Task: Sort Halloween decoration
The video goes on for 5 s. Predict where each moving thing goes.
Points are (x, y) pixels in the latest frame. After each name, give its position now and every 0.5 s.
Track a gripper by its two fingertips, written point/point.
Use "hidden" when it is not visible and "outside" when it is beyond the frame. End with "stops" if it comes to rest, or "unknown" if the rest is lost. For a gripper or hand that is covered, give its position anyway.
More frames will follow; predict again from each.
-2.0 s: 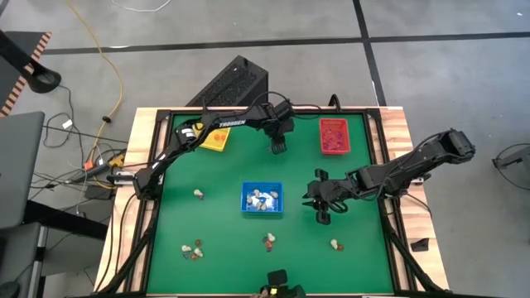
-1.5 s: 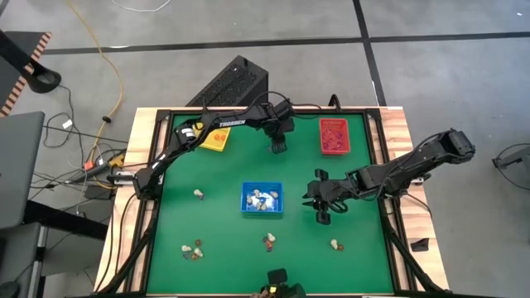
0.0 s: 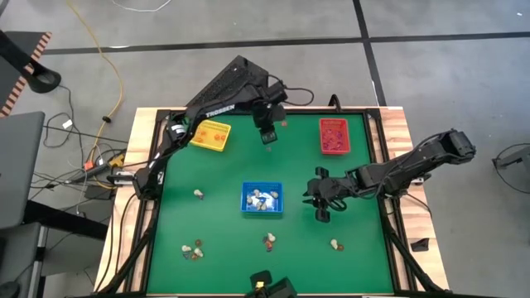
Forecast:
small white ghost: (186, 248) (186, 248) (186, 248) (186, 248) (186, 248) (186, 248) (186, 248) hidden (186, 248) (186, 248) (221, 221)
robot's left gripper: (269, 132)/(270, 134) (235, 128)/(236, 130) (215, 134)/(217, 136) (213, 130)/(217, 135) (211, 178)/(212, 183) (209, 213)/(209, 219) (196, 239)/(196, 245) (189, 245)/(189, 251) (187, 245)/(186, 252) (187, 246)/(186, 250) (219, 220)/(218, 225)
robot's right gripper: (303, 202)/(304, 195) (304, 202)/(304, 195) (304, 201)/(304, 195) (303, 201)/(303, 195) (302, 201)/(301, 195) (298, 201)/(297, 194) (293, 192)/(293, 185) (288, 184)/(288, 178) stops

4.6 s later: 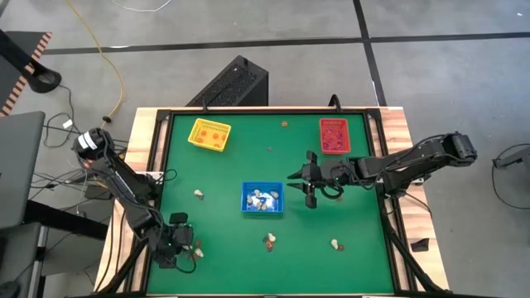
small white ghost: (186, 248) (230, 214) (259, 194) hidden (258, 195) stops
robot's left gripper: (187, 246)/(187, 250) (232, 213)/(231, 218) (260, 193)/(260, 198) (271, 190)/(270, 197) (245, 180)/(245, 189) (236, 159)/(238, 168) (230, 155)/(233, 163) stops
robot's right gripper: (287, 184)/(288, 177) (289, 186)/(290, 180) (298, 198)/(298, 192) (302, 197)/(301, 191) (309, 193)/(310, 187) (327, 180)/(330, 175) (333, 182)/(336, 177) (333, 188)/(334, 183) (332, 185)/(333, 182) (332, 184)/(332, 184) (318, 157)/(318, 157)

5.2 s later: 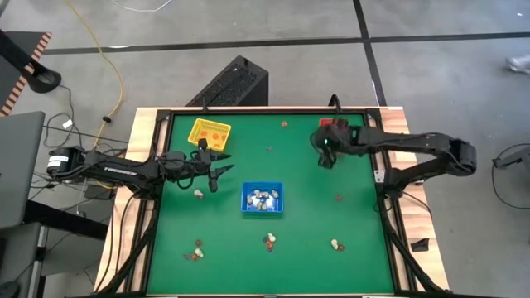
small orange pumpkin: (339, 197) (339, 197) (339, 197) hidden hidden hidden hidden hidden (295, 185) (259, 162) (217, 136)
robot's left gripper: (231, 157)/(234, 165) (232, 157)/(234, 165) (232, 157)/(234, 165) (231, 157)/(234, 165) (231, 158)/(234, 166) (231, 158)/(234, 166) (231, 158)/(234, 166) (231, 158)/(234, 166) (231, 158)/(234, 166) (228, 151)/(231, 159) (214, 138)/(218, 145)
robot's right gripper: (322, 141)/(322, 141) (334, 132)/(335, 131) (334, 142)/(340, 136) (328, 183)/(334, 177) (335, 197)/(341, 190) (335, 201)/(343, 194) (333, 202)/(340, 196) (335, 202)/(339, 198) (305, 193)/(307, 189) (263, 162)/(265, 157) (219, 138)/(220, 134)

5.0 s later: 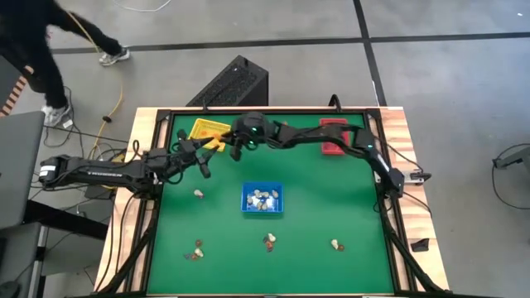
robot's left gripper: (214, 138)/(219, 145) (214, 139)/(218, 146) (216, 143)/(221, 150) (212, 186)/(212, 194) (204, 191)/(204, 199) (206, 196)/(205, 204) (204, 196)/(203, 204) (202, 199)/(201, 207) (207, 195)/(206, 204) (201, 199)/(200, 207) (203, 198)/(202, 206)
robot's right gripper: (221, 139)/(222, 135) (214, 135)/(217, 128) (253, 147)/(253, 139) (292, 193)/(291, 184) (298, 206)/(297, 197) stops

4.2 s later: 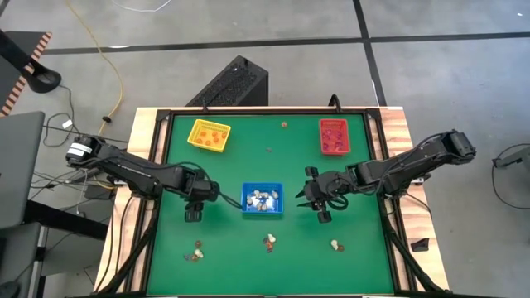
small purple spider: hidden hidden hidden hidden (287, 174) (330, 139) (329, 139) (329, 139) (329, 139) hidden hidden
robot's left gripper: (203, 198)/(202, 206) (203, 198)/(202, 206) (202, 200)/(202, 204) (217, 204)/(217, 204) (286, 175)/(286, 175) (330, 140)/(330, 140) (331, 138)/(332, 141) (297, 119)/(299, 127) (221, 113)/(224, 120) (219, 155)/(221, 161) (212, 150)/(214, 157)
robot's right gripper: (298, 206)/(296, 198) (298, 206)/(296, 198) (298, 206)/(296, 198) (299, 206)/(297, 198) (313, 209)/(314, 201) (331, 205)/(332, 197) (331, 205)/(333, 197) (328, 206)/(330, 199) (298, 182)/(300, 174) (288, 135)/(291, 130) (279, 123)/(284, 119)

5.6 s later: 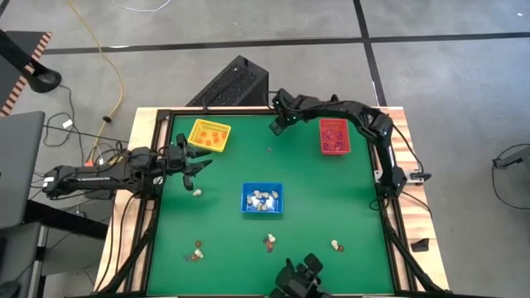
robot's left gripper: (211, 153)/(212, 160) (211, 153)/(212, 160) (211, 153)/(212, 160) (211, 153)/(212, 160) (211, 153)/(212, 160) (210, 153)/(212, 160) (208, 153)/(210, 160) (209, 156)/(211, 163) (212, 193)/(211, 199) (202, 188)/(204, 196) (198, 188)/(201, 197)
robot's right gripper: (280, 121)/(285, 117) (284, 120)/(289, 116) (284, 125)/(289, 122) (284, 131)/(288, 128) (256, 139)/(259, 135) (219, 135)/(222, 131) (214, 135)/(219, 128) (248, 147)/(249, 138) (285, 185)/(282, 173) (298, 193)/(297, 182) (301, 194)/(300, 182)

